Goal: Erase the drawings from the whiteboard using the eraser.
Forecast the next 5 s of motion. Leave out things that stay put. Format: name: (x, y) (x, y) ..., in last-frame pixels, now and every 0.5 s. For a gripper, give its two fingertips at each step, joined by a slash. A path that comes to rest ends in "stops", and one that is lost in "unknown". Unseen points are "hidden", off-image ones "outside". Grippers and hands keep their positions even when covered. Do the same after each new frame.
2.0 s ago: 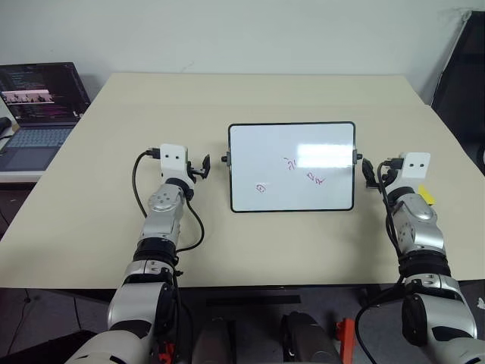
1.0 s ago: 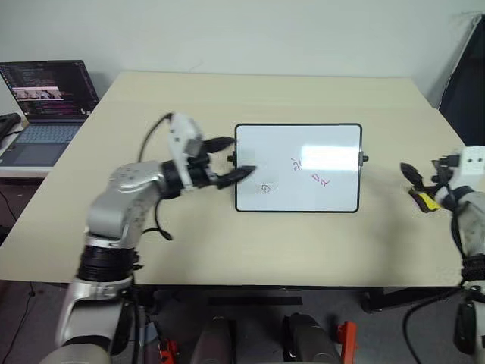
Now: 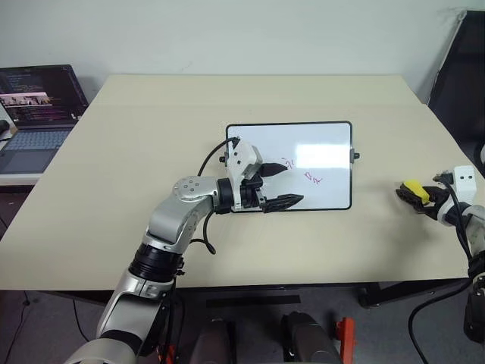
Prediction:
yellow and black eraser: (415, 193) (409, 180) (402, 165) (253, 172) (254, 190) (256, 203) (273, 173) (354, 150) (364, 160) (346, 150) (300, 148)
left gripper: (288, 168)/(304, 197) (278, 165)/(294, 194) (264, 162)/(281, 190) (201, 195)/(217, 223) (198, 191)/(215, 221) (197, 188)/(215, 218) (201, 180)/(218, 210) (193, 161)/(211, 192) (201, 160)/(217, 192) (206, 162)/(223, 193) (219, 165)/(235, 197)
right gripper: (396, 190)/(411, 186) (393, 176)/(406, 174) (388, 160)/(401, 158) (239, 177)/(249, 165) (241, 195)/(248, 184) (246, 209)/(250, 197) (256, 179)/(270, 166) (334, 156)/(354, 144) (345, 165)/(363, 155) (327, 153)/(345, 144) (286, 150)/(299, 142)

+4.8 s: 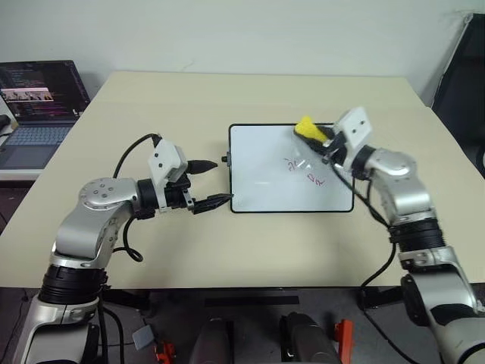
yellow and black eraser: (310, 131) (285, 174) (284, 168) (291, 176) (298, 179) (337, 147) (392, 163) (381, 155) (348, 157) (311, 185) (302, 199)
left gripper: (218, 165)/(234, 196) (221, 167)/(236, 198) (222, 168)/(237, 199) (223, 169)/(238, 199) (224, 169)/(239, 199) (214, 158)/(230, 190) (202, 158)/(217, 190) (203, 157)/(218, 189) (212, 163)/(227, 193) (217, 167)/(232, 196) (216, 167)/(232, 196)
right gripper: (294, 133)/(310, 125) (274, 177)/(283, 167) (274, 171)/(283, 161) (278, 179)/(288, 169) (283, 182)/(295, 173) (318, 152)/(337, 141) (371, 168)/(391, 158) (361, 159)/(380, 150) (332, 159)/(348, 151) (298, 188)/(310, 179) (289, 203)/(300, 193)

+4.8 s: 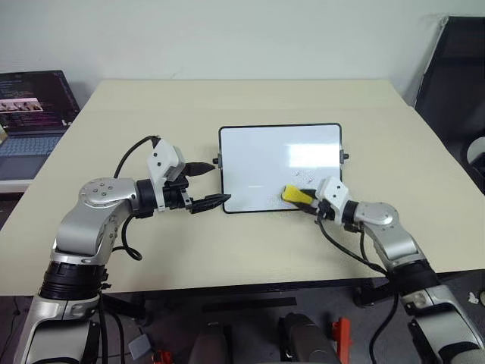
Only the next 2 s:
yellow and black eraser: (297, 196) (309, 204) (322, 201) (374, 183) (409, 186)
left gripper: (216, 167)/(232, 196) (216, 167)/(232, 196) (217, 167)/(233, 196) (234, 170)/(248, 201) (243, 172)/(256, 204)
right gripper: (285, 200)/(296, 190) (295, 207)/(307, 198) (308, 205)/(321, 196) (361, 183)/(375, 180) (396, 183)/(409, 183)

